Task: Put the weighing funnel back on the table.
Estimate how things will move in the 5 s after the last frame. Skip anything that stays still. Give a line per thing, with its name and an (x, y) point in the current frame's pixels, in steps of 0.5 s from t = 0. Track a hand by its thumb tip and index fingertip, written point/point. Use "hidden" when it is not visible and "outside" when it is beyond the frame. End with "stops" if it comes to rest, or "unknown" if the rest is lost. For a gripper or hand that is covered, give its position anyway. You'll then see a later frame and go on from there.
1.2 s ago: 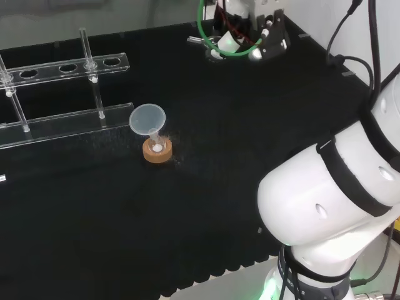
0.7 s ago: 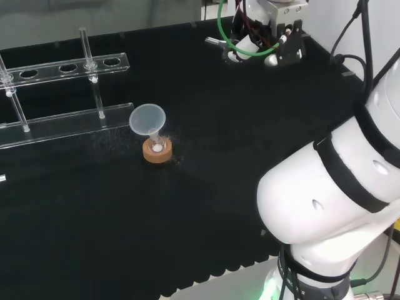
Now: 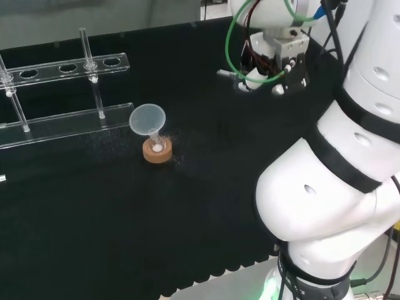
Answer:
glass weighing funnel: (236, 77) (243, 104) (250, 109) (245, 117) (244, 122) (241, 124) stops
robot hand: (238, 86)/(244, 68) (244, 112)/(251, 96) (252, 117)/(256, 101) (248, 125)/(252, 108) (246, 131)/(250, 113) (245, 130)/(244, 107) (241, 120)/(239, 90) (228, 110)/(224, 74) (212, 100)/(207, 59) (196, 96)/(190, 53) (187, 94)/(181, 51)

